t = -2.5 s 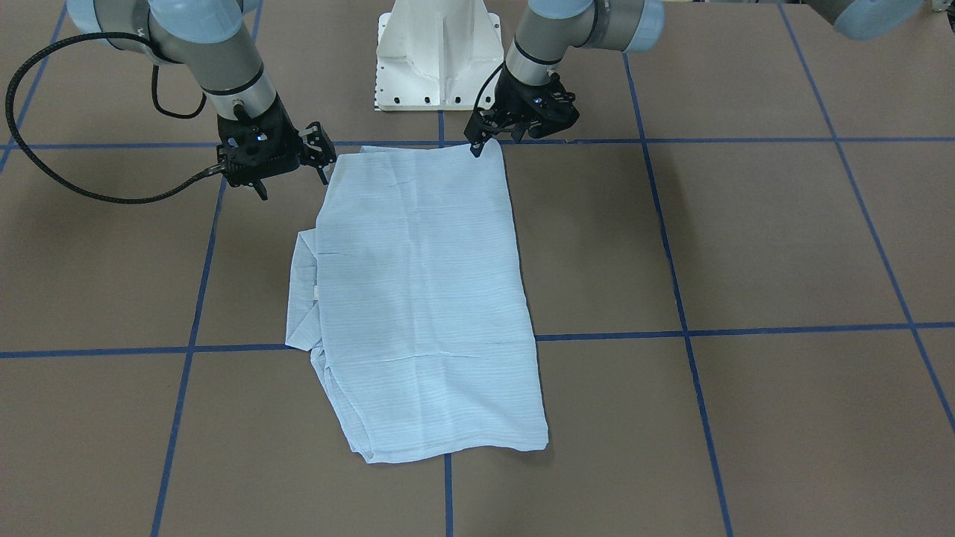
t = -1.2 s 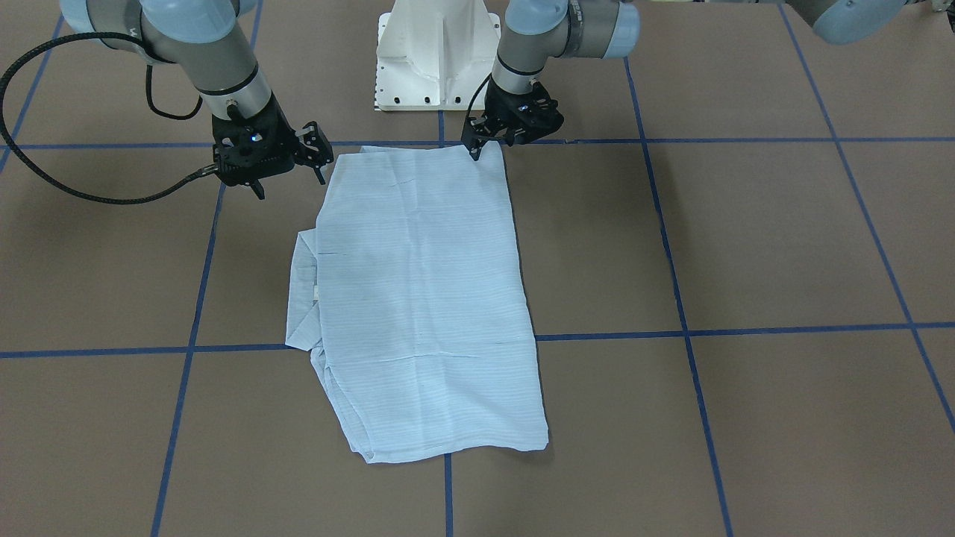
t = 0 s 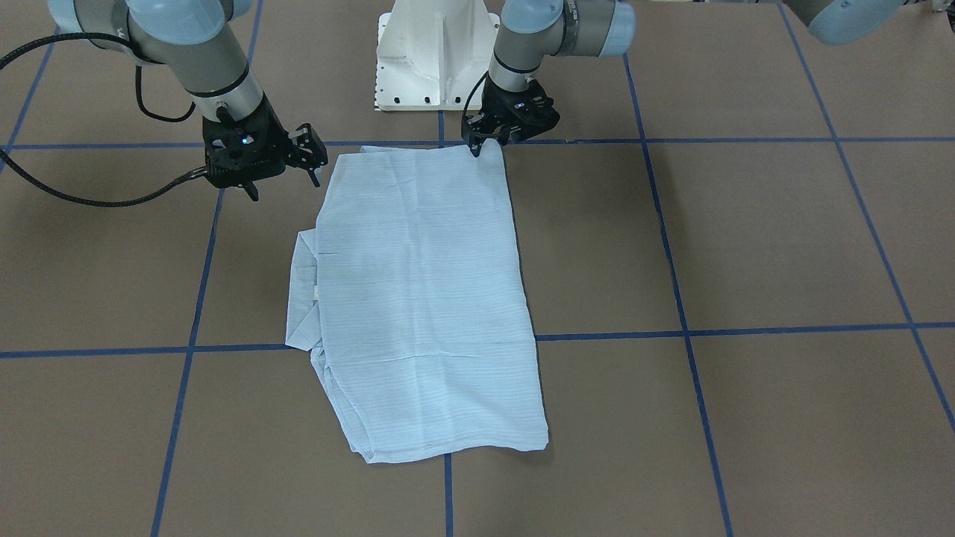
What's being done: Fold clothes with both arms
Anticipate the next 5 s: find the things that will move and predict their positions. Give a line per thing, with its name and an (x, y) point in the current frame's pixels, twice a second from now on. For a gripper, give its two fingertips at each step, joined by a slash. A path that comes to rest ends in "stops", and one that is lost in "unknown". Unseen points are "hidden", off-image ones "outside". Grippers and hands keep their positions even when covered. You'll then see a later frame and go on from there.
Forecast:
robot's right gripper: (315, 185)/(259, 198) (314, 185)/(258, 198) (313, 185)/(257, 198) (313, 185)/(257, 198) (312, 185)/(255, 198) (310, 186)/(254, 198) (310, 186)/(254, 198) (310, 185)/(254, 197) (319, 176)/(263, 183) (350, 159)/(299, 155) (375, 153)/(333, 138)

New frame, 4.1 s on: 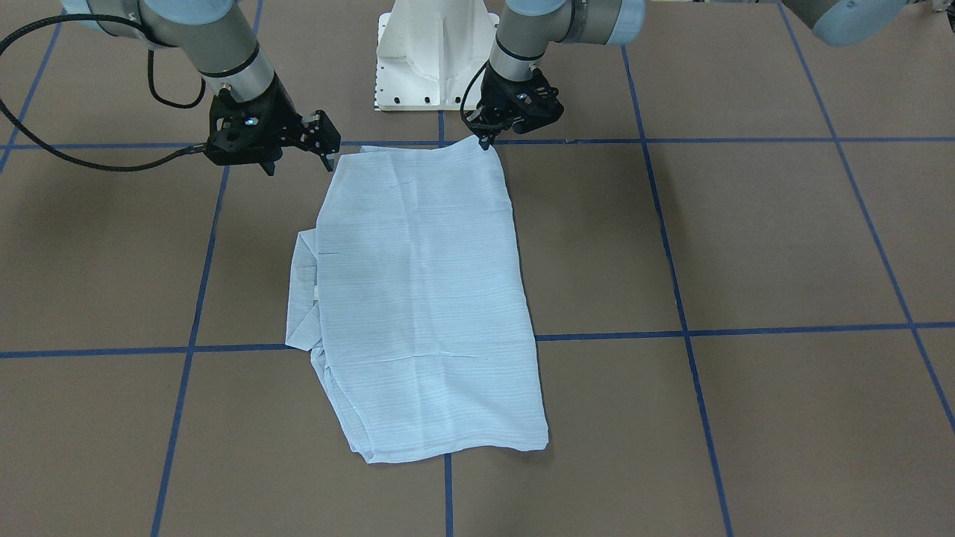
robot's right gripper: (328, 170)/(274, 174) (357, 157)/(309, 148) (381, 155)/(340, 139) (386, 161)/(347, 143) (383, 166)/(344, 148) (383, 169)/(344, 150) (385, 165)/(346, 146) (384, 164)/(348, 147) (383, 165)/(350, 150) (374, 164)/(359, 157) (368, 158)/(368, 158)

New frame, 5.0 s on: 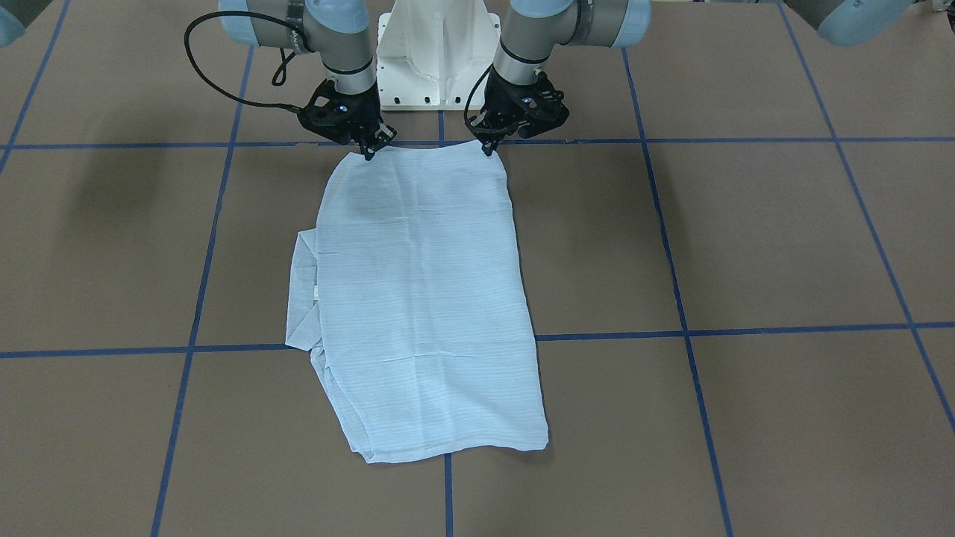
light blue shirt: (419, 303) (420, 299) (421, 292) (419, 241) (419, 205) (423, 191) (426, 190) (428, 202) (429, 215) (430, 222) (430, 225)
robot's left gripper: (486, 154)/(486, 154) (487, 153)/(486, 153) (485, 131)/(485, 131) (477, 85)/(477, 85) (485, 20)/(485, 20) (484, 40)/(484, 40) (499, 127)/(499, 127) (499, 176)/(499, 177) (502, 202)/(501, 202) (510, 239)/(510, 239) (509, 262)/(509, 262)
robot's right gripper: (368, 159)/(368, 159) (368, 153)/(368, 153) (369, 140)/(369, 140) (375, 94)/(375, 94) (374, 29)/(374, 29) (362, 57)/(362, 57) (371, 112)/(371, 112) (369, 168)/(369, 168) (378, 220)/(378, 220) (369, 254)/(369, 254) (364, 269)/(364, 269)

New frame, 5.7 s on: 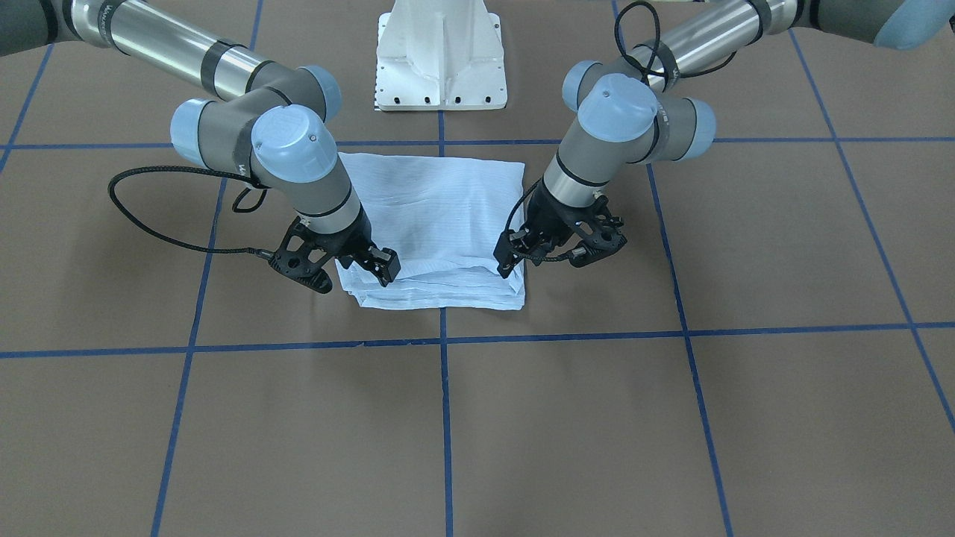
light blue shirt: (430, 230) (430, 230) (429, 234) (428, 242) (426, 247) stops
robot's left gripper: (530, 265)/(504, 275) (568, 267)/(527, 283) (581, 253)/(538, 267) (582, 249)/(540, 263) (584, 247)/(543, 260) (591, 248)/(548, 260) (640, 255)/(593, 259) (748, 263)/(696, 261) (905, 246)/(845, 237) outside/(940, 216) outside/(944, 213)
robot's right gripper: (383, 282)/(351, 268) (411, 262)/(365, 247) (431, 237)/(383, 232) (432, 264)/(382, 264) (421, 308)/(368, 309) (406, 327)/(349, 328) (310, 353)/(249, 359) (128, 365)/(58, 379) outside outside outside

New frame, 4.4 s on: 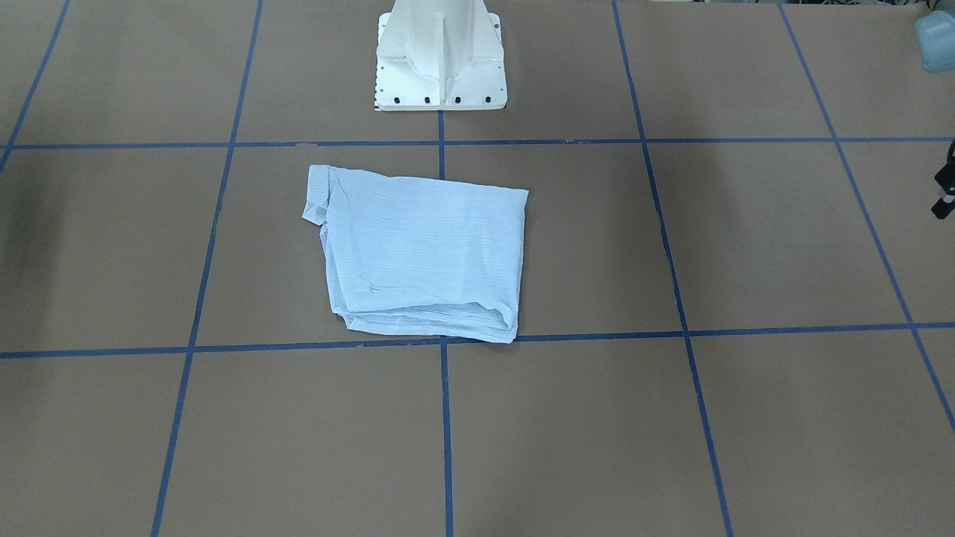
robot's left gripper: outside/(936, 217) outside/(944, 213) outside/(945, 205) outside outside outside stops

